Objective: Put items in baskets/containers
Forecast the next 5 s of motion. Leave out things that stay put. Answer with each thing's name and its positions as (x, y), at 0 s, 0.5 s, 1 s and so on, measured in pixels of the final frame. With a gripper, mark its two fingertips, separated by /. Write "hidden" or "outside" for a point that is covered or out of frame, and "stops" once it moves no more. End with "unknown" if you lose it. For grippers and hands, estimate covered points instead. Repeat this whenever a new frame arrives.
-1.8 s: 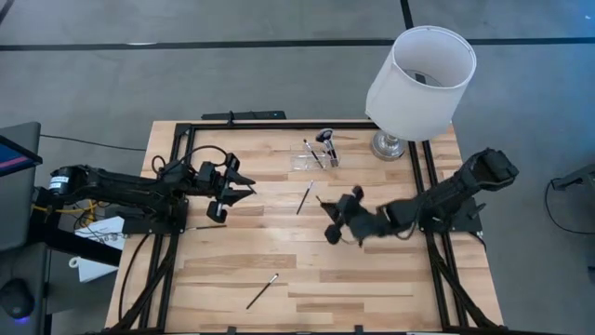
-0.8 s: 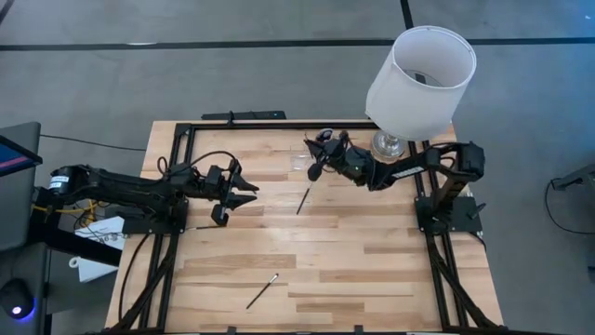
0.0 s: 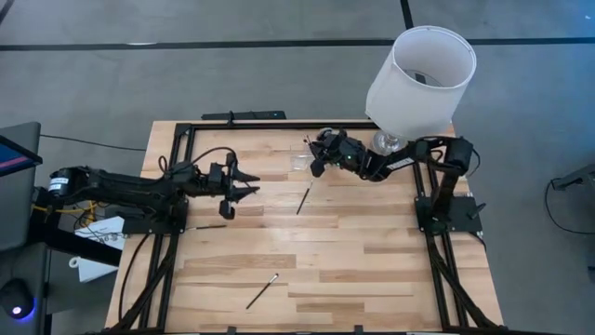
black makeup brush with silver tip: (305, 197) (305, 197) (305, 197) hidden hidden hidden hidden hidden hidden (305, 177) (308, 142)
robot's right gripper: (309, 146)/(311, 144) (308, 148)/(310, 145) (306, 173)/(309, 169) (301, 191)/(304, 188) (307, 191)/(311, 188) (313, 195)/(316, 192) (316, 198)/(317, 196) (319, 196)/(319, 196) (311, 184)/(311, 184) (300, 168)/(300, 168) (304, 136)/(304, 136)

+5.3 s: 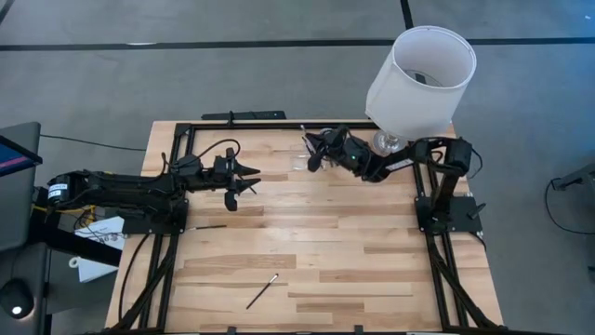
black makeup brush with silver tip: (310, 142) (311, 143) (312, 151) stops
robot's left gripper: (261, 172)/(261, 179) (261, 172)/(261, 179) (261, 172)/(261, 179) (261, 172)/(261, 179) (253, 169)/(255, 176) (249, 168)/(251, 175) stops
robot's right gripper: (306, 135)/(307, 135) (307, 137)/(308, 137) (307, 140)/(308, 138) (301, 164)/(303, 162) (303, 189)/(304, 186) (314, 190)/(315, 188) (315, 189)/(316, 187) (315, 189)/(316, 187) (316, 186)/(317, 184) (304, 210)/(305, 207) (291, 223)/(291, 220)

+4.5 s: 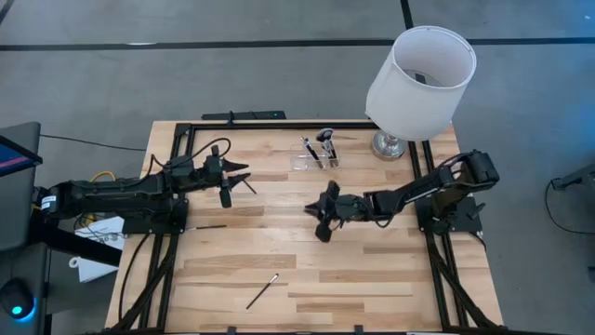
robot's left gripper: (249, 167)/(251, 173) (249, 166)/(251, 172) (249, 166)/(251, 172) (249, 164)/(250, 169) (246, 158)/(247, 163) (243, 148)/(246, 152) (240, 150)/(244, 154) (231, 146)/(237, 150) (232, 148)/(237, 152) stops
robot's right gripper: (304, 210)/(305, 207) (291, 223)/(291, 220) (290, 221)/(290, 218) (294, 217)/(294, 214) stops

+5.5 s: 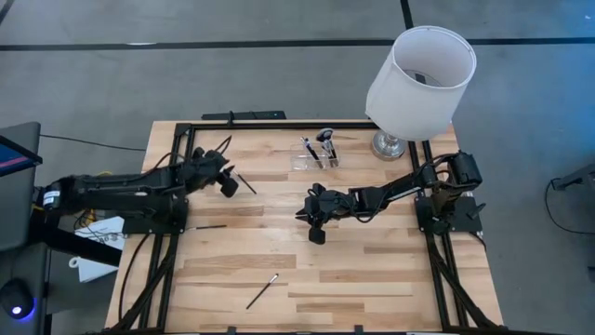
robot's left gripper: (230, 161)/(234, 166) (235, 172)/(238, 176) (240, 171)/(244, 175) (239, 174)/(243, 178) (236, 172)/(241, 175) (237, 174)/(242, 176) (238, 176)/(242, 179) stops

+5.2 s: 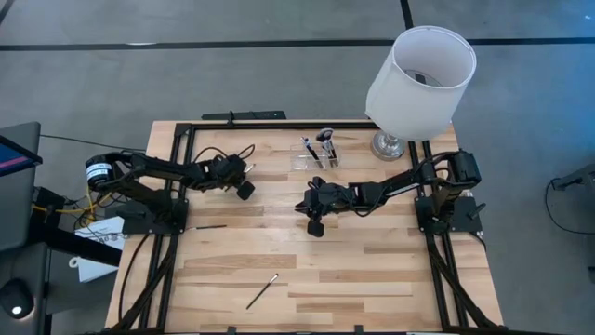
thin black makeup brush: (239, 178) (249, 185) (257, 197) (260, 215) (269, 218) (279, 219) (283, 219) (284, 218) (292, 192) (303, 156) (306, 146)
robot's left gripper: (243, 177)/(243, 178) (254, 182)/(255, 183) (266, 195)/(266, 196) (268, 215)/(267, 216) (280, 216)/(280, 217) (286, 216)/(286, 217) (291, 219)/(291, 220) (292, 219)/(291, 220) (282, 199)/(281, 210) (253, 187)/(253, 199) (253, 187)/(253, 199)
robot's right gripper: (295, 210)/(296, 208) (295, 210)/(296, 208) (283, 209)/(283, 206) (287, 220)/(287, 217) (292, 225)/(291, 216) (291, 223)/(291, 209) (289, 218)/(289, 208) (289, 214)/(289, 212) (289, 193)/(289, 193) (298, 145)/(299, 145) (302, 138)/(302, 137)

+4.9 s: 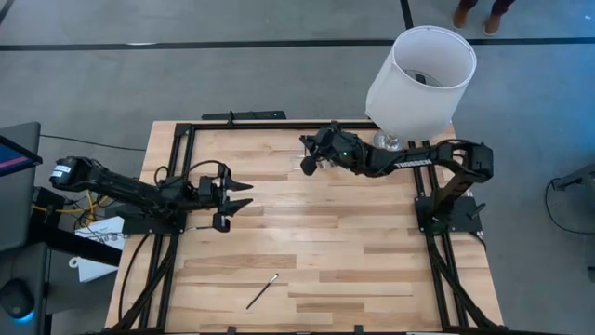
robot's right gripper: (300, 138)/(301, 137) (306, 140)/(306, 140) (307, 141)/(309, 138) (304, 146)/(306, 143) (301, 161)/(303, 158) (294, 169)/(296, 166) (294, 140)/(296, 137) (295, 138)/(297, 136) (295, 140)/(298, 137) (297, 140)/(299, 137) (286, 171)/(288, 168)

